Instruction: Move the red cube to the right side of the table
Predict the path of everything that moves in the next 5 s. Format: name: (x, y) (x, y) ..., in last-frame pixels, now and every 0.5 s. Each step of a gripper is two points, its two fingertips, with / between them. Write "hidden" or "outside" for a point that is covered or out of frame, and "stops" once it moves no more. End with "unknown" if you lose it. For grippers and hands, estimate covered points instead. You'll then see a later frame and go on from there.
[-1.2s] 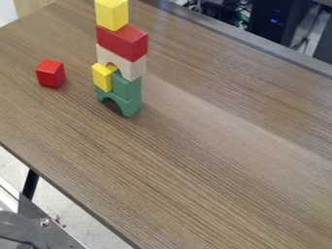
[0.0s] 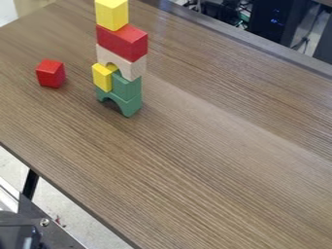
black robot gripper: outside outside (36, 53)/(48, 35) (34, 56)/(47, 38) (32, 58)/(46, 40) (34, 73)/(48, 55) (37, 83)/(50, 66) outside outside outside outside

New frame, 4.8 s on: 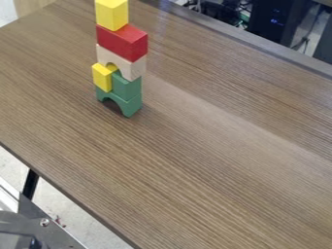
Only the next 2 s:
red cube: hidden (233, 28) (237, 101) (239, 116) (240, 125)
black robot gripper: outside (224, 35)/(212, 21) (230, 108)/(218, 95) (229, 128)/(215, 112) (228, 140)/(214, 123)

